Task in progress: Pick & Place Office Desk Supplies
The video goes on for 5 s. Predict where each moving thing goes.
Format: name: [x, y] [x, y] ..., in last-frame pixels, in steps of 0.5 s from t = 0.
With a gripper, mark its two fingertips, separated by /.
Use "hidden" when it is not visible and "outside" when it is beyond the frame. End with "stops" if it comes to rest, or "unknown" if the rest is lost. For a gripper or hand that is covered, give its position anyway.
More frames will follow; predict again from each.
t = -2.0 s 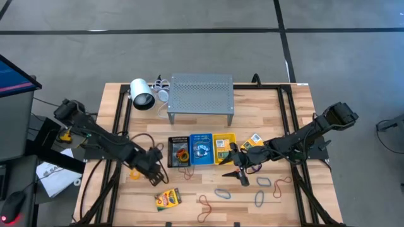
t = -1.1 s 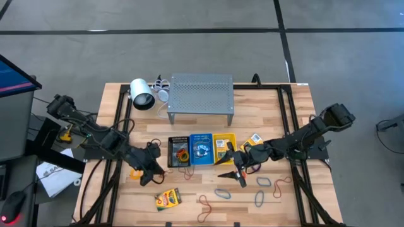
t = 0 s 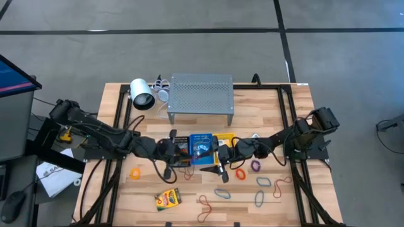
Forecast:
red rubber band: [195, 158] [201, 157] [205, 156] [205, 156] [204, 156] [203, 155] [200, 151] [197, 148] hidden hidden hidden
robot's left gripper: [193, 156]/[193, 156] [203, 155]/[203, 155] [203, 155]/[203, 155] [203, 155]/[203, 155] [203, 150]/[203, 157] [192, 143]/[192, 153] [187, 142]/[188, 151] [177, 137]/[178, 146] stops
robot's right gripper: [200, 169]/[197, 158] [199, 168]/[197, 156] [199, 165]/[197, 159] [198, 162]/[198, 161] [198, 161]/[198, 161] [199, 160]/[199, 160] [201, 147]/[201, 147] [198, 143]/[198, 143] [194, 150]/[194, 150] [201, 152]/[201, 152] [203, 156]/[203, 156]

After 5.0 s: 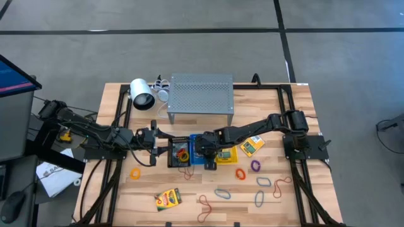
robot's left gripper: [175, 137]/[175, 146] [175, 137]/[175, 146] [175, 137]/[175, 146] [175, 137]/[175, 146] [175, 138]/[175, 147] [174, 145]/[172, 154] [174, 151]/[170, 160] [179, 161]/[175, 170] [182, 164]/[178, 173] [177, 174]/[172, 183] [178, 179]/[172, 189]
robot's right gripper: [203, 156]/[203, 156] [203, 157]/[203, 151] [204, 158]/[204, 148] [204, 154]/[204, 143] [203, 150]/[203, 138] [215, 159]/[214, 146] [232, 178]/[228, 165] [226, 190]/[223, 178] [225, 205]/[223, 193] [224, 206]/[223, 194] [227, 206]/[226, 194]

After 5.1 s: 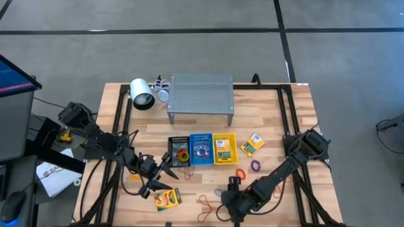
blue rubber band: [222, 194] [222, 194] [222, 194] [222, 194] [223, 194] [223, 195] [224, 194] [229, 193] [231, 191] [225, 185] [214, 174]
robot's right gripper: [226, 206]/[226, 194] [225, 206]/[225, 194] [225, 206]/[225, 194] [225, 204]/[225, 195] [225, 200]/[225, 200] [225, 201]/[225, 200] [226, 198]/[226, 198] [233, 194]/[233, 194] [238, 198]/[238, 198] [228, 190]/[228, 190] [216, 178]/[216, 178]

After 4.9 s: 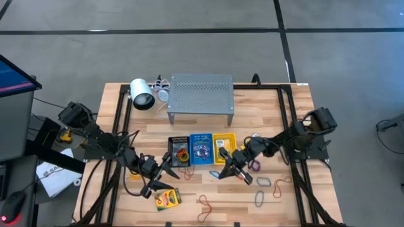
blue rubber band: [215, 175] [210, 170] [205, 166] [200, 164] [199, 163] [198, 163] [195, 164] [192, 162] [192, 159] [194, 156] [198, 157]
robot's left gripper: [179, 179]/[174, 188] [188, 160]/[186, 169] [197, 156]/[195, 165] [199, 157]/[196, 167] [198, 159]/[197, 165] [197, 162]/[197, 162] [197, 162]/[197, 162] [190, 154]/[190, 154] [192, 151]/[192, 151] [193, 152]/[193, 152] [203, 150]/[203, 151]
robot's right gripper: [219, 178]/[219, 178] [209, 172]/[209, 172] [207, 168]/[207, 168] [205, 166]/[205, 166] [203, 167]/[203, 167] [203, 167]/[203, 167] [206, 168]/[197, 161] [207, 165]/[199, 155] [219, 162]/[211, 151] [237, 160]/[229, 149] [250, 163]/[241, 152]

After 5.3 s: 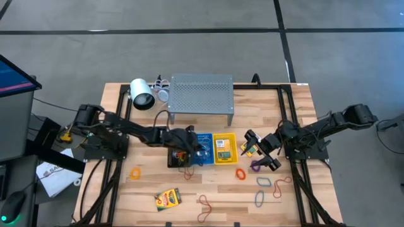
robot's left gripper: [205, 149]/[205, 150] [205, 152]/[205, 153] [204, 151]/[204, 152] [204, 145]/[205, 153] [202, 136]/[203, 145] [196, 151]/[195, 160] [170, 164]/[171, 172] [145, 169]/[150, 176] [137, 174]/[143, 179] [136, 177]/[143, 181] [135, 180]/[141, 184]
robot's right gripper: [250, 166]/[241, 155] [249, 167]/[240, 156] [249, 168]/[240, 157] [249, 168]/[240, 157] [249, 168]/[240, 158] [242, 168]/[235, 157] [240, 169]/[233, 158] stops

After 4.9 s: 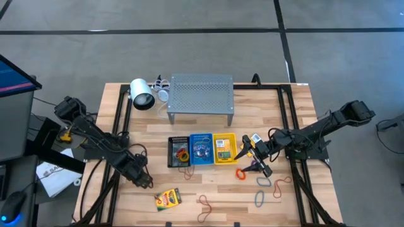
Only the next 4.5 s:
yellow-orange hair tie: hidden hidden hidden hidden hidden hidden hidden hidden [140, 185] [149, 182]
robot's left gripper: [135, 180]/[141, 184] [133, 177]/[139, 181] [134, 174]/[140, 178] [131, 174]/[138, 178] [134, 177]/[140, 181] [135, 178]/[141, 182] [136, 180]/[138, 181] [136, 184]/[136, 184] [141, 186]/[141, 186] [151, 184]/[151, 184]

